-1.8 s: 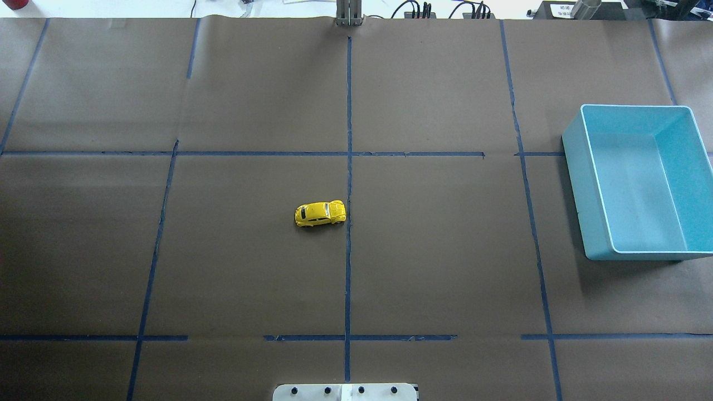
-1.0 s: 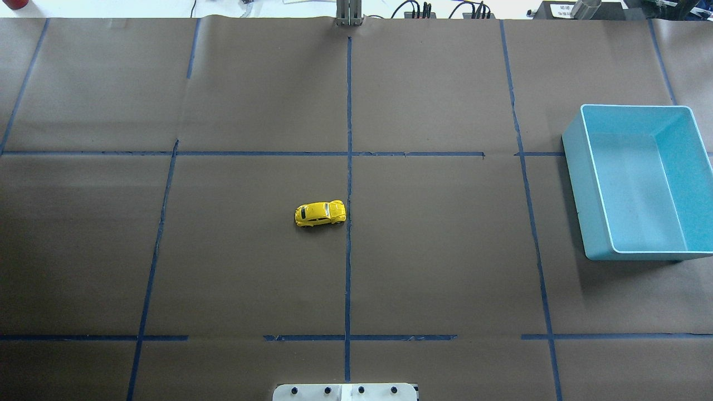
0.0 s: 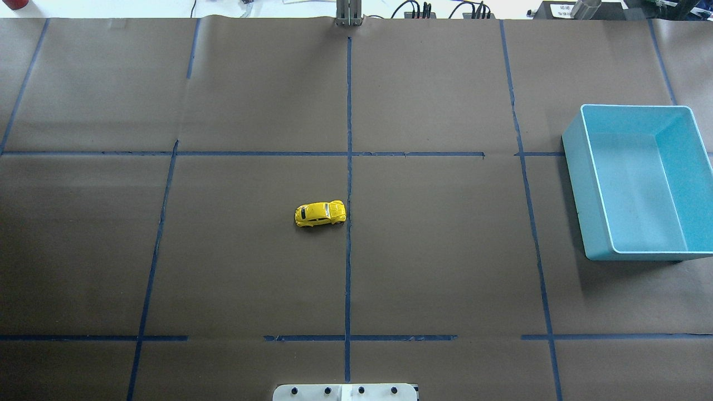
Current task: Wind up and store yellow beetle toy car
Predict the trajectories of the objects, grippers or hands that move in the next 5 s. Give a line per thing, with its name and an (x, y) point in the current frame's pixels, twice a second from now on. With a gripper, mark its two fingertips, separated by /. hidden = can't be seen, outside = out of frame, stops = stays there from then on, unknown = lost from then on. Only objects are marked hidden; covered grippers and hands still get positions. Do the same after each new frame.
robot's left gripper: outside (130, 122)/(151, 153) (262, 146)/(273, 188) (308, 145)/(299, 187) (330, 172)/(329, 212) (333, 185)/(337, 224) (328, 187)/(333, 225) (334, 194)/(337, 231) stops

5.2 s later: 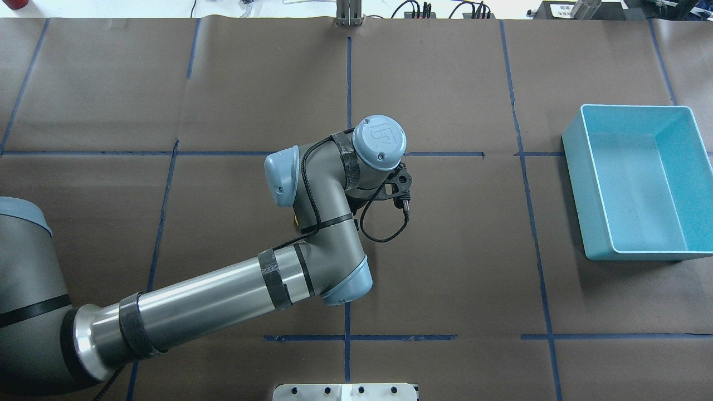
yellow beetle toy car: (320, 215) (322, 214) (335, 215) (353, 216) (364, 217) (361, 218) (356, 219) (339, 217) (303, 213) (291, 207) (350, 210)
robot's left gripper: (337, 198)/(339, 227) (339, 202)/(341, 223) (359, 195)/(361, 217) (377, 199)/(377, 221) (384, 208)/(381, 230) (381, 209)/(378, 231) (374, 209)/(372, 231) (354, 208)/(352, 229) (326, 205)/(324, 225) (284, 195)/(281, 220) (223, 168)/(219, 206)

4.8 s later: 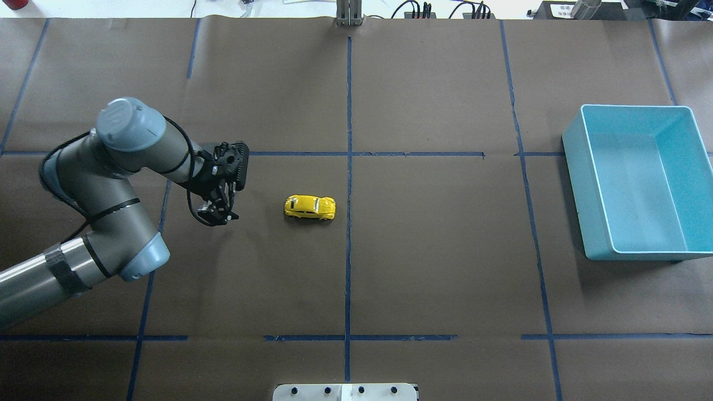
yellow beetle toy car: (310, 207) (431, 216) (545, 222) stops
robot's left gripper: (242, 179)/(238, 217) (193, 145)/(191, 183) (128, 110)/(129, 148) (7, 76)/(18, 115) outside outside outside outside outside outside outside
robot's right gripper: outside outside outside outside (712, 158)/outside (628, 173)/(663, 145) (564, 205)/(580, 167) (552, 222)/(550, 179) (549, 231)/(541, 190) (552, 236)/(542, 197) (550, 242)/(539, 204)

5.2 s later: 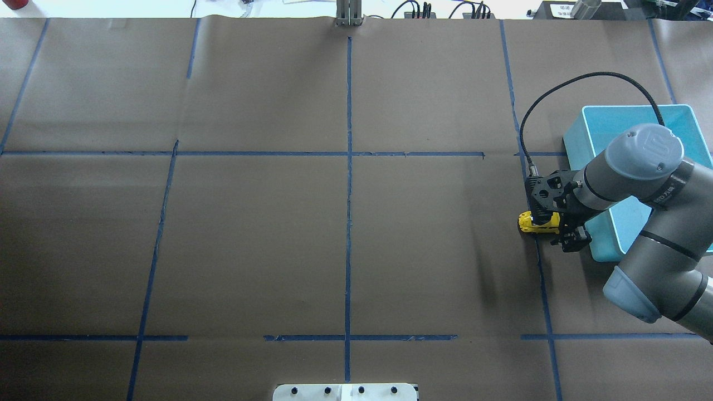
yellow beetle toy car: (545, 222) (545, 222) (544, 224) (540, 221) (572, 196) (635, 176) (663, 176) (656, 190) (645, 200) (636, 202) (632, 201)
robot's right gripper: (550, 244)/(539, 206) (549, 247)/(539, 210) (545, 242)/(538, 217) (540, 234)/(534, 215) (562, 215)/(557, 193) (639, 186)/(633, 164) (665, 190)/(659, 170) (654, 204)/(649, 185) (637, 217)/(632, 199) (631, 215)/(625, 198) (628, 213)/(623, 196)

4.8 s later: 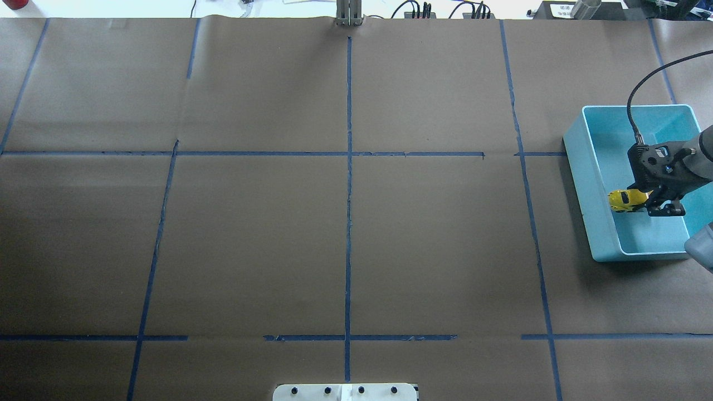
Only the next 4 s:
robot's right gripper: (629, 213)/(623, 196) (629, 215)/(623, 194) (638, 208)/(629, 171) (682, 176)/(686, 137) outside outside outside outside outside

